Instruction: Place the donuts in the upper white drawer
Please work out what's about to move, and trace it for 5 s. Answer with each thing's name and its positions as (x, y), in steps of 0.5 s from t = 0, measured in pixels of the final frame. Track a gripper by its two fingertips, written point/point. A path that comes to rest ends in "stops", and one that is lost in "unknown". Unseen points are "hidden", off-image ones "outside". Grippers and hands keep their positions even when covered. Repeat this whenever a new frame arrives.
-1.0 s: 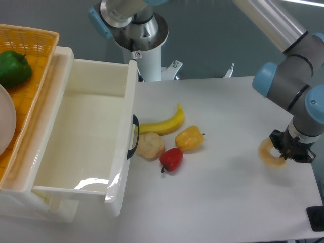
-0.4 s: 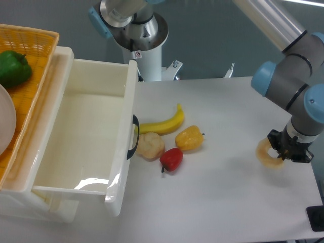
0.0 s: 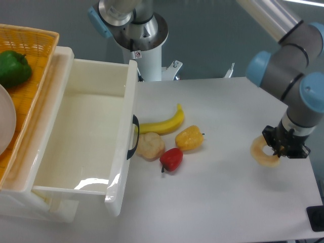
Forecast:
tan donut: (265, 151) (245, 141) (212, 131) (164, 117) (113, 123) (95, 127) (83, 116) (89, 130) (88, 177) (91, 174) (91, 174)
gripper: (278, 155)/(278, 155) (258, 143)/(258, 143) (224, 134)/(224, 134) (177, 120)/(177, 120) (125, 128)/(124, 127) (113, 136)/(103, 129) (118, 139)/(92, 119) (114, 139)/(89, 119) (115, 139)/(89, 119) (159, 137)/(128, 121) (237, 133)/(201, 124)

